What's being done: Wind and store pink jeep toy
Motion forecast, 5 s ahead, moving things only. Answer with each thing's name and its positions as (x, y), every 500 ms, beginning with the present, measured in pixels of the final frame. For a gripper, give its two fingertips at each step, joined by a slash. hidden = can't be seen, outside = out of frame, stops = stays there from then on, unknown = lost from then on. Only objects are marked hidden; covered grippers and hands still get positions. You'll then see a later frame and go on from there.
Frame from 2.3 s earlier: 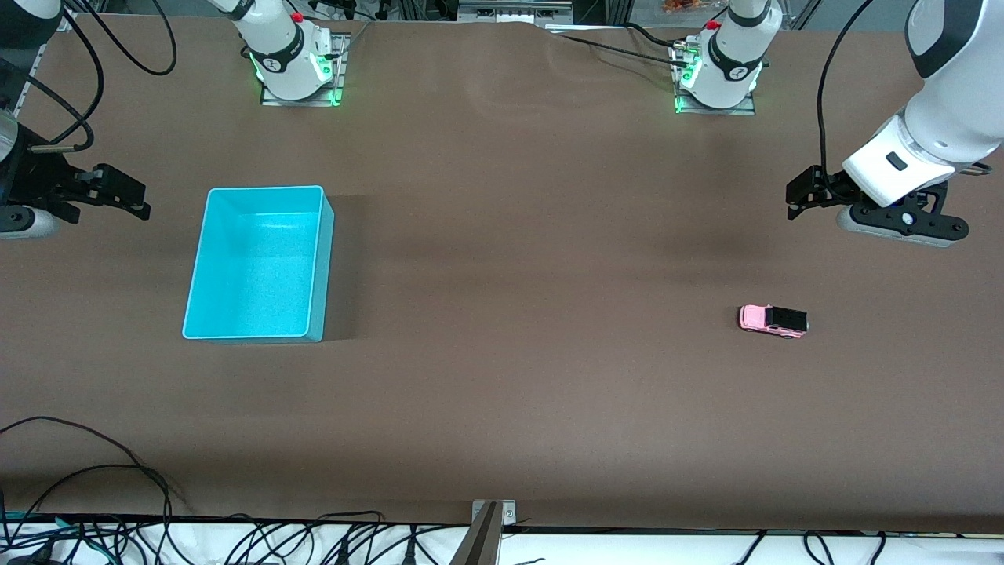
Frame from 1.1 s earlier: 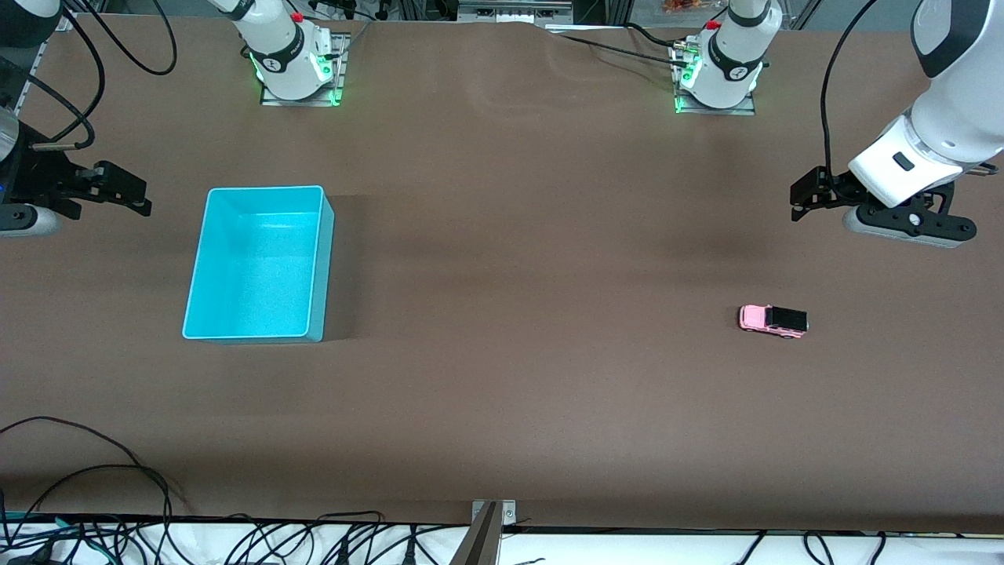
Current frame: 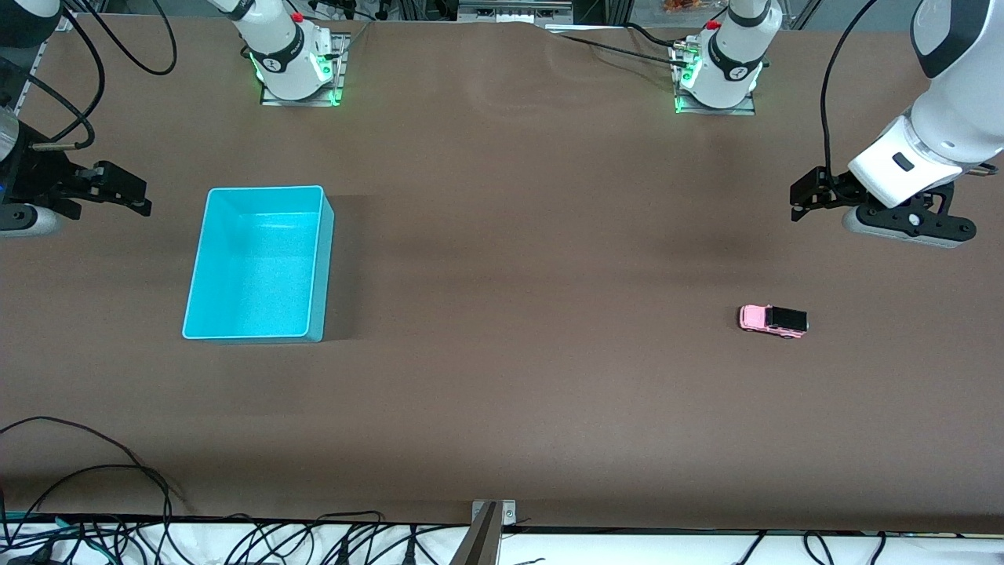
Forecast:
robot's left gripper: (796, 215)/(857, 226) (796, 215)/(856, 226) (794, 217)/(854, 228) (792, 217)/(852, 228) (779, 223)/(833, 242) (782, 225)/(820, 263) (787, 270)/(797, 316) (776, 291)/(777, 333) (779, 300)/(778, 341) (777, 312)/(775, 337) (771, 314)/(773, 335)

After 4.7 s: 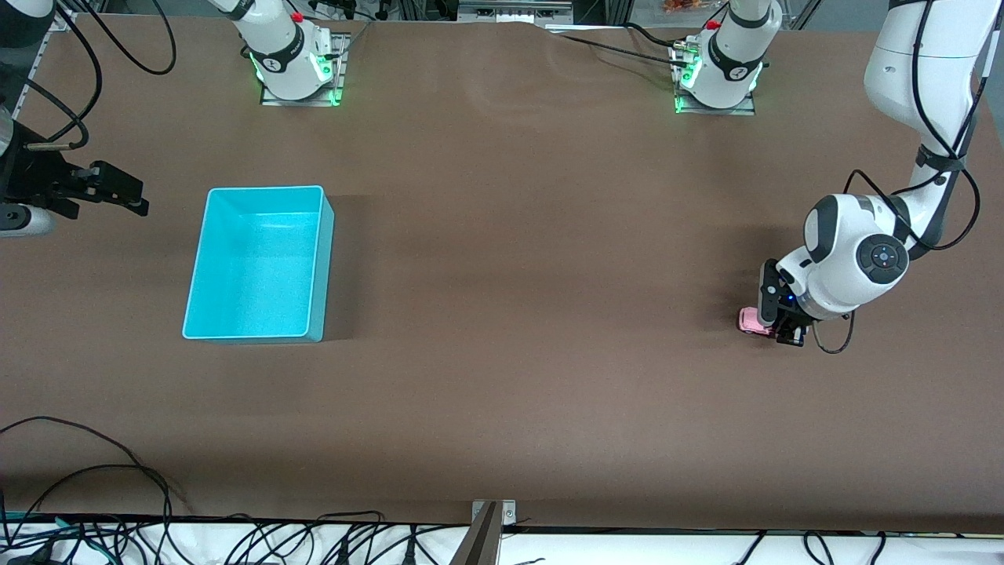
pink jeep toy: (773, 322) (784, 322) (794, 323) (820, 323) (855, 322) (882, 314) (875, 310) (864, 306) (802, 303) (706, 299) (579, 293)
robot's left gripper: (776, 314)/(775, 335) (770, 314)/(772, 335) (783, 313)/(786, 334) (824, 312)/(828, 333) (859, 312)/(862, 333) (886, 305)/(890, 326) (881, 295)/(885, 321) (909, 283)/(912, 326) (939, 296)/(958, 343) (904, 283)/(937, 328) (885, 271)/(926, 306)

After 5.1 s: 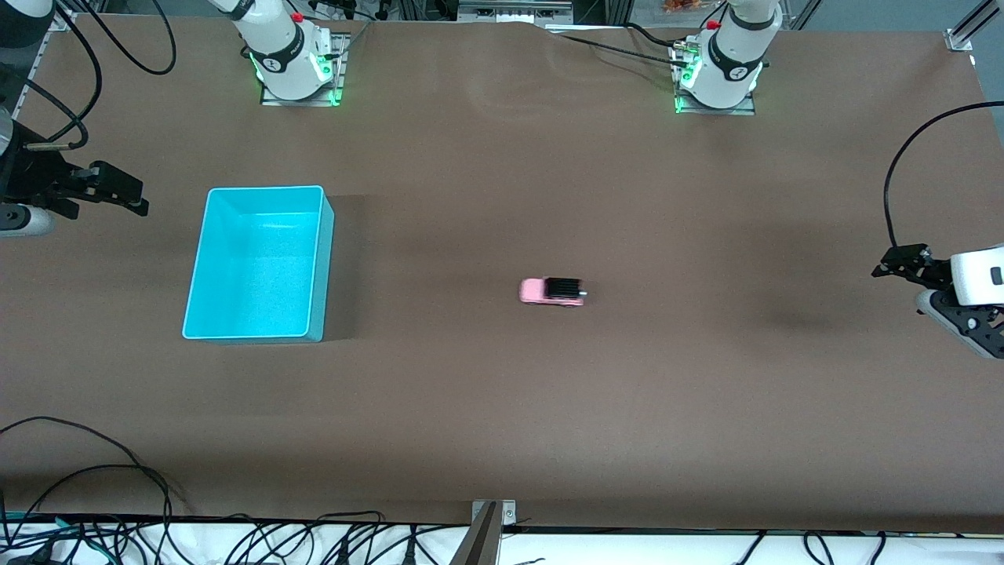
pink jeep toy: (552, 292) (422, 283) (358, 279) (358, 279) (358, 279) (358, 279) (358, 279) (358, 279) (358, 279) hidden hidden
robot's left gripper: (878, 272)/(920, 306) (890, 293)/(947, 304) (892, 294)/(949, 297) (894, 274)/(955, 277) (887, 251)/(951, 250) (867, 220)/(937, 220) (876, 199)/(946, 199) (882, 197)/(952, 197) (875, 194)/(944, 194) stops
robot's right gripper: (79, 212)/(142, 209) (79, 212)/(143, 209) (79, 212)/(143, 209) (81, 209)/(144, 206) (123, 206)/(186, 198) (223, 227)/(279, 210) (285, 278)/(319, 238) (337, 302)/(347, 258) (351, 302)/(355, 262) (359, 292)/(361, 268) (359, 297)/(360, 273)

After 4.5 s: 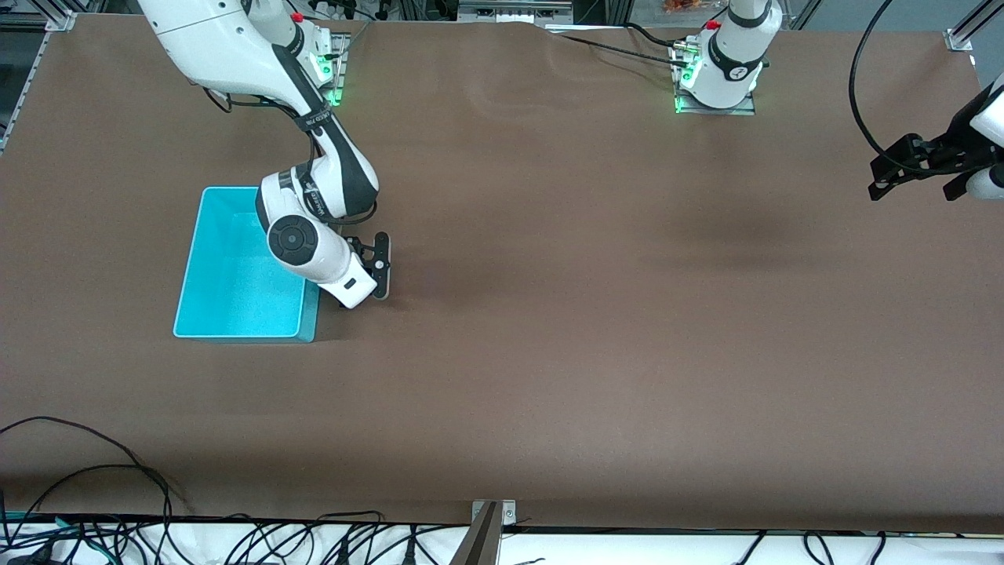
pink jeep toy: hidden hidden (240, 250) (233, 242) (252, 231) (266, 224) stops
robot's right gripper: (359, 292)/(361, 268) (359, 297)/(360, 273) (264, 277)/(268, 250) (221, 252)/(221, 225) (253, 240)/(253, 217) (267, 231)/(267, 209) (262, 238)/(262, 205) (224, 272)/(230, 228) (162, 269)/(202, 229) (113, 237)/(174, 221) (75, 224)/(142, 216)

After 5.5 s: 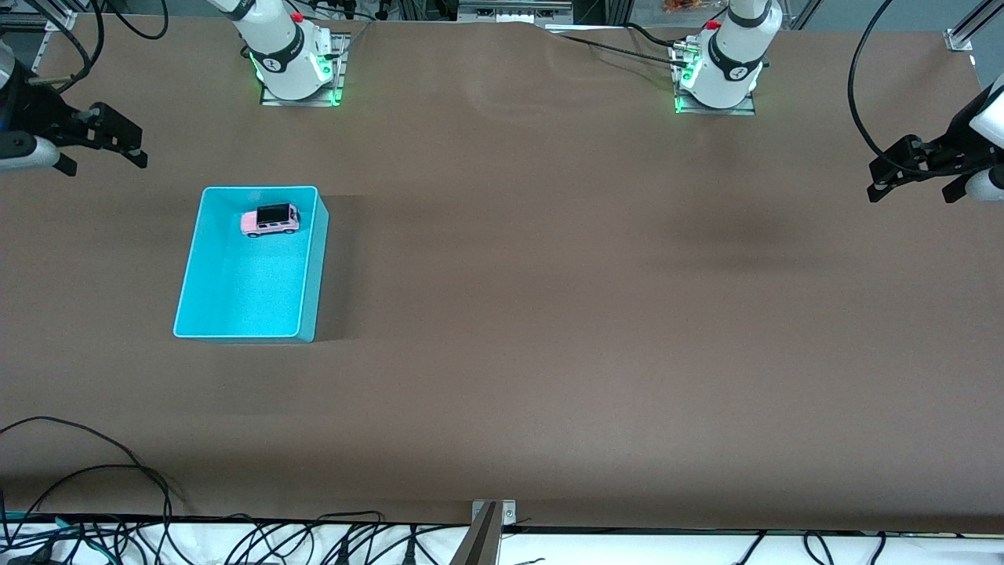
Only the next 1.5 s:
robot's right gripper: (77, 170)/(141, 162) (78, 186)/(143, 179) (82, 194)/(146, 187) (83, 194)/(147, 187)

